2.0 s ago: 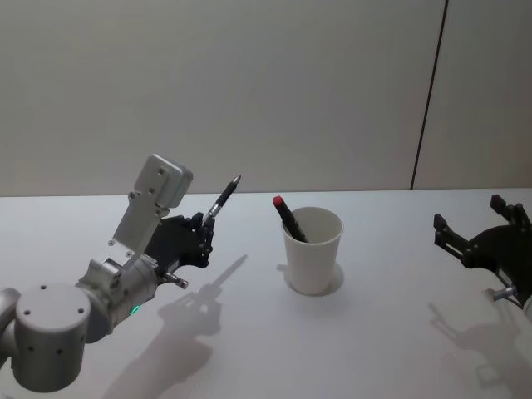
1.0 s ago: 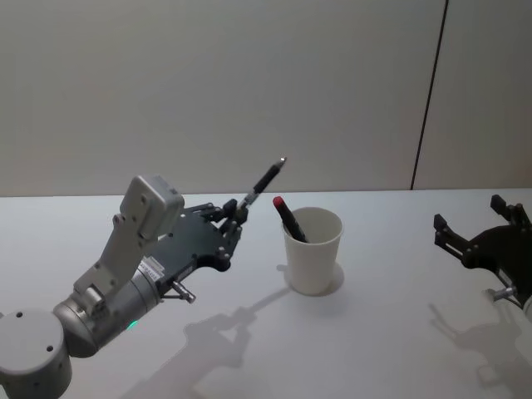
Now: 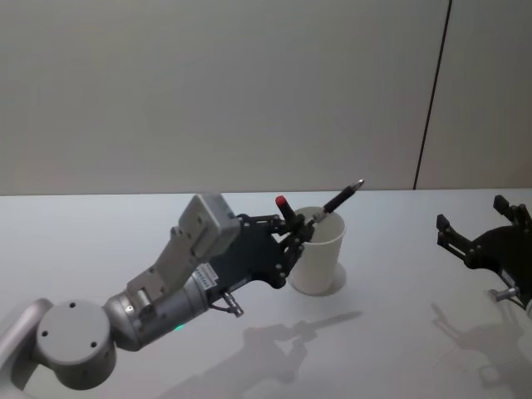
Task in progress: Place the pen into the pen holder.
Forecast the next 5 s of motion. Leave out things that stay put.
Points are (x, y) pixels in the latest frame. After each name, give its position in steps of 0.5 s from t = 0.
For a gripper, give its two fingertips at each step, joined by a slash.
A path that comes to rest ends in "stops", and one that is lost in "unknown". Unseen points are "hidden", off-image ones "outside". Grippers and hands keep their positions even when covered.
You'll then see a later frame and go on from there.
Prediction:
black ballpoint pen with silver tip: (317, 218) (340, 218) (356, 216) (364, 213) stops
robot's left gripper: (300, 222)/(306, 230) (325, 222)/(331, 230) (343, 218)/(349, 226) (349, 216)/(355, 224) stops
robot's right gripper: (440, 221)/(494, 201) (440, 221)/(494, 201) (440, 221)/(494, 201) (440, 221)/(494, 201) (438, 221)/(493, 201) (436, 216)/(490, 201) (433, 214)/(482, 202) (433, 222)/(477, 210) (435, 225)/(471, 215) (432, 217)/(460, 209) (427, 207)/(449, 203)

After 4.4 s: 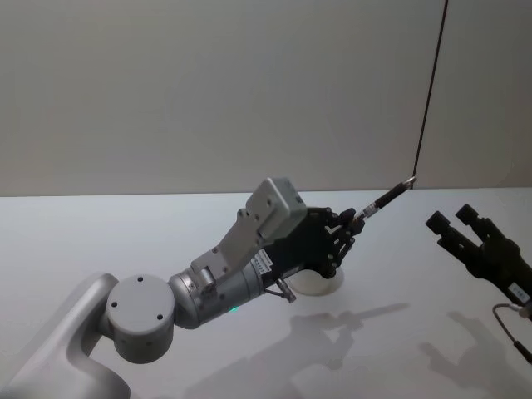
robot's right gripper: (433, 220)/(463, 211) (430, 208)/(452, 203) (415, 202)/(434, 201) (394, 200)/(412, 199) (373, 200)/(392, 199) (365, 197)/(384, 197) (369, 194)/(387, 193) (375, 196)/(392, 195) (379, 197)/(396, 195) (380, 193)/(394, 192) (381, 187)/(386, 187)

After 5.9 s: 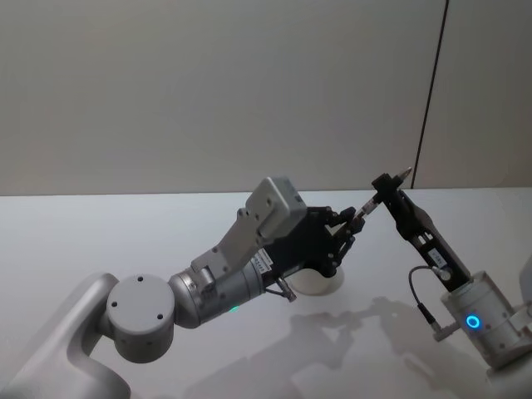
black ballpoint pen with silver tip: (368, 207) (376, 203) (380, 202) (385, 202) (392, 199) (404, 190) (417, 180) (420, 174) (413, 170) (402, 168) (391, 168)
robot's left gripper: (351, 215)/(357, 223) (350, 212)/(360, 226) (343, 201)/(371, 237) (338, 195)/(375, 243) stops
robot's right gripper: (381, 179)/(383, 179) (385, 175)/(387, 175) (385, 176)/(387, 176) (392, 176)/(394, 175) (404, 169)/(407, 167) (415, 159)/(419, 157) (422, 151)/(427, 148) (426, 146)/(431, 143) (414, 141)/(419, 139) (404, 140)/(408, 138) (392, 142)/(396, 139)

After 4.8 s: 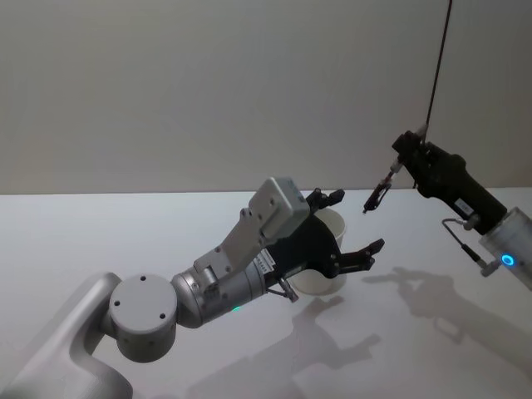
black ballpoint pen with silver tip: (396, 169) (385, 167) (374, 165) (363, 168) (355, 169) (351, 169) (350, 171) (347, 177) (343, 185) (334, 230) (318, 232)
robot's right gripper: (396, 141)/(400, 139) (386, 140)/(390, 138) (376, 138)/(379, 136) (363, 142)/(366, 140) (355, 143)/(358, 141) (349, 140)/(353, 138) (348, 141)/(352, 139) (344, 150)/(348, 147) (341, 160)/(344, 157) (336, 166)/(342, 162) (327, 172)/(346, 157)

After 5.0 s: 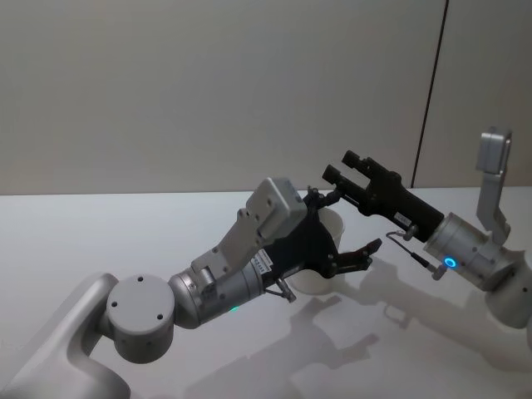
robot's left gripper: (338, 195)/(375, 243) (338, 195)/(375, 243) (338, 195)/(375, 243) (338, 195)/(375, 243) (338, 195)/(375, 243) (338, 195)/(375, 243) (338, 195)/(375, 243) (330, 194)/(368, 240) (293, 188)/(337, 228) (252, 188)/(301, 220) (220, 191)/(273, 218)
robot's right gripper: (327, 172)/(346, 157) (332, 170)/(359, 150) (345, 166)/(373, 145) (366, 163)/(397, 142) (388, 171)/(425, 149) (405, 184)/(446, 164) (415, 193)/(459, 174) (415, 197)/(460, 178) (408, 219)/(458, 200) (407, 236)/(462, 218) (408, 238)/(463, 220)

